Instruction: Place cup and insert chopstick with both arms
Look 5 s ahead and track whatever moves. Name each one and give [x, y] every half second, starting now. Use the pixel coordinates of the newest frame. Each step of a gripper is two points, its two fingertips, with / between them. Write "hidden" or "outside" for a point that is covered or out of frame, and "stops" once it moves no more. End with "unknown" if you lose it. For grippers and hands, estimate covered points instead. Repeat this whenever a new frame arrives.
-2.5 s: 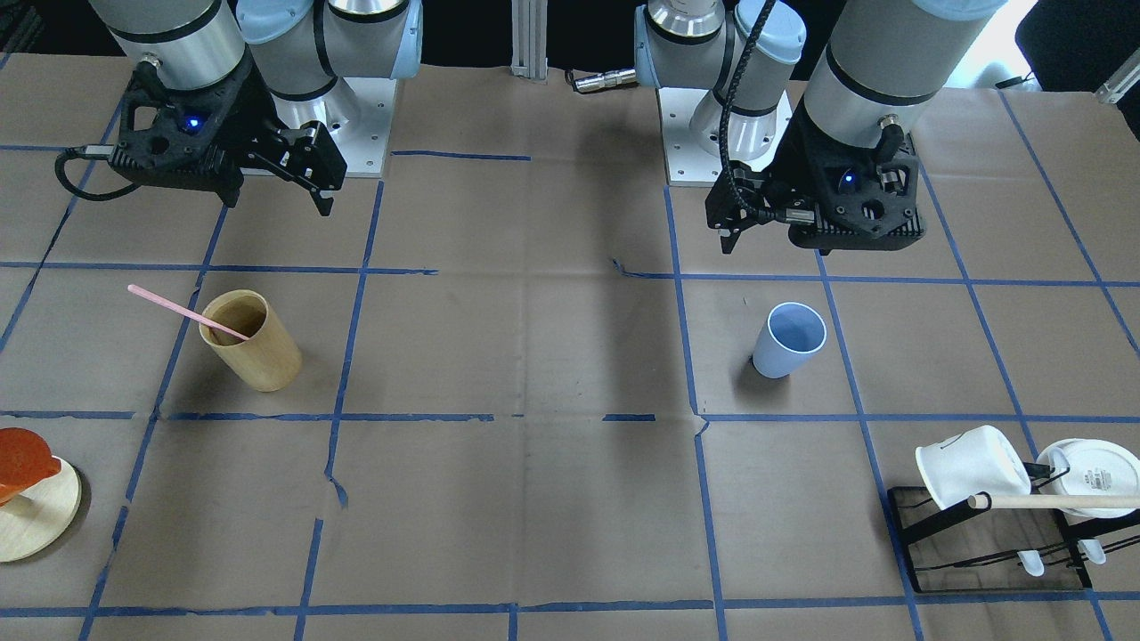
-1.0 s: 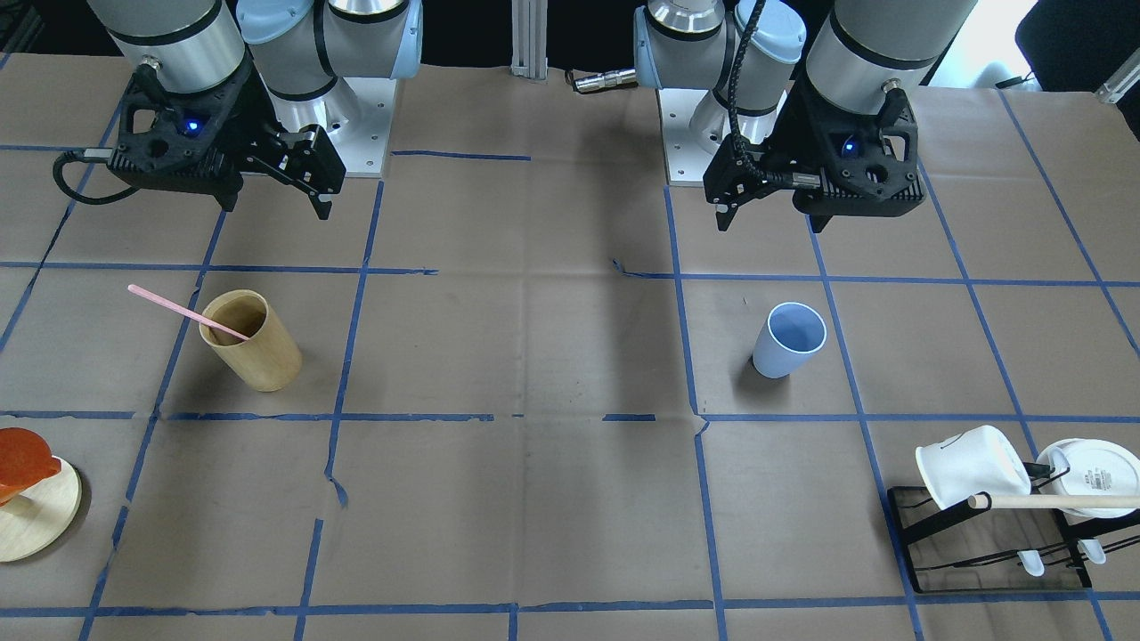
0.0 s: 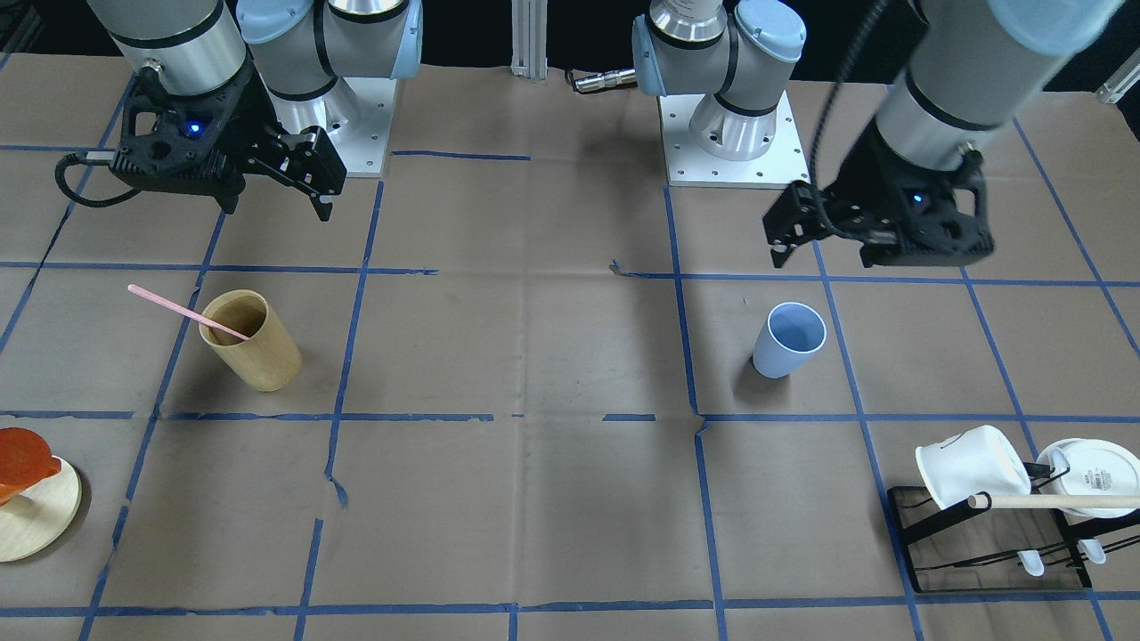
light blue cup: [787, 340] [787, 340] [787, 340] [787, 340] [760, 349] [710, 365] [660, 381] [595, 392] [522, 402] stops
robot's left gripper: [858, 261]/[778, 260] [883, 310]/[815, 309] [870, 327]/[809, 330] [847, 327]/[794, 330] [825, 330]/[795, 332] [808, 337]/[805, 337] [736, 361]/[733, 362] [593, 369]/[589, 370] [545, 372]/[539, 373] [569, 372]/[525, 379] [614, 362]/[540, 376]
robot's right gripper: [324, 214]/[238, 208] [323, 215]/[237, 209] [323, 216]/[237, 210] [324, 218]/[238, 211] [324, 218]/[238, 211] [324, 218]/[239, 212] [321, 219]/[234, 215] [284, 243]/[196, 262] [239, 284]/[157, 322] [215, 288]/[140, 334] [197, 272]/[134, 325]

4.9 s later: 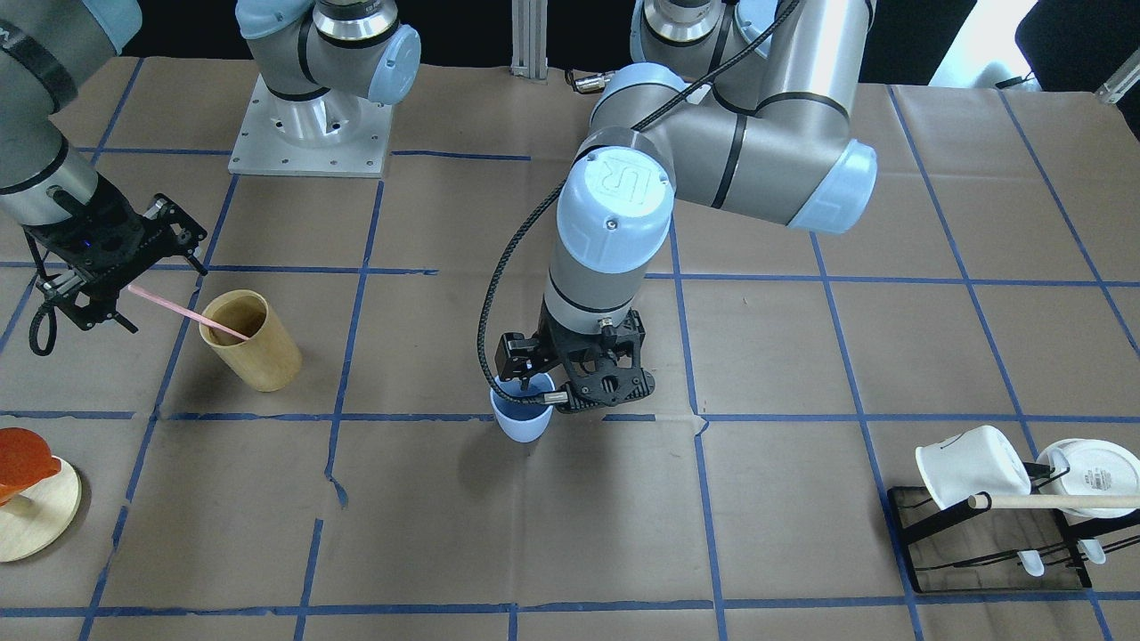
pink chopstick: [198, 317] [198, 317] [198, 317] [201, 315] [203, 314] [202, 313] [191, 305] [161, 276] [130, 248] [238, 242] [347, 243]
robot's left gripper: [599, 365]/[527, 378] [696, 308]/[612, 308] [793, 266]/[708, 259] [798, 252]/[715, 246] [803, 235]/[721, 229] [823, 221]/[740, 219] stops
robot's right gripper: [202, 274]/[137, 325] [191, 271]/[135, 325] [192, 273]/[147, 319] [195, 271]/[156, 313] [191, 275]/[162, 307] [184, 285]/[173, 297] [165, 283]/[160, 288] [136, 255]/[129, 260] [93, 206]/[85, 212] [184, 199]/[176, 205] [322, 186]/[313, 191]

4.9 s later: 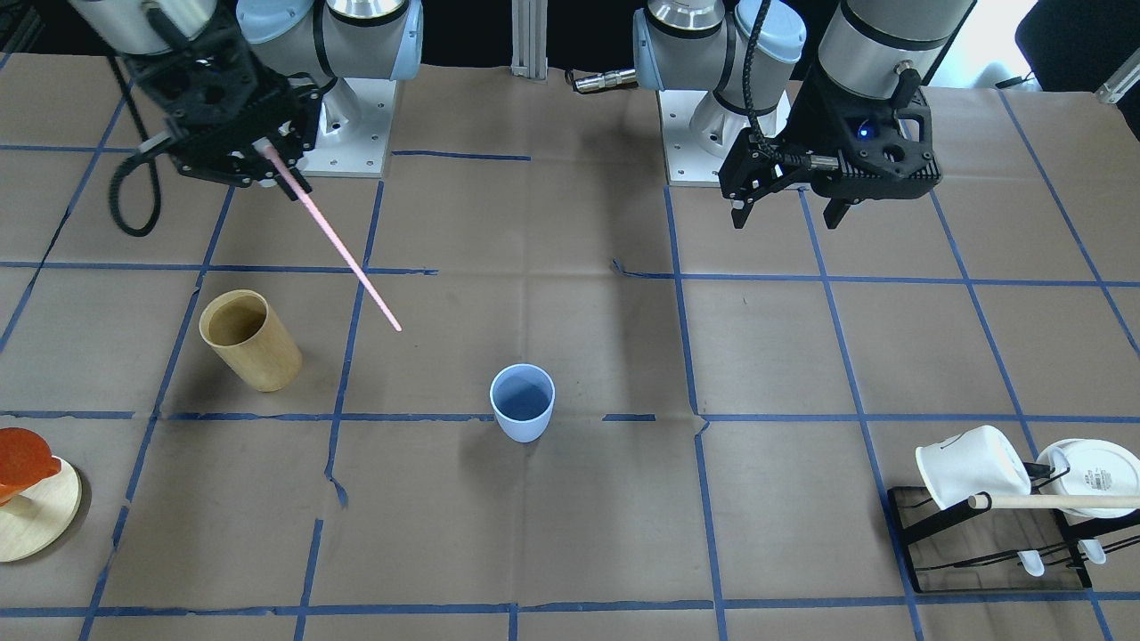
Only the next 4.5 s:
pink chopstick: [333, 239] [403, 260] [472, 282] [497, 320] [501, 364] [503, 398] [499, 414] stops
robot's right gripper: [301, 189]/[293, 193] [396, 197]/[388, 201] [466, 227]/[459, 231] [468, 240]/[461, 244] [473, 258]/[463, 264] [477, 270]/[463, 278] [452, 266]/[387, 295] [330, 244]/[237, 251] [305, 213]/[215, 204] [328, 204]/[241, 200]

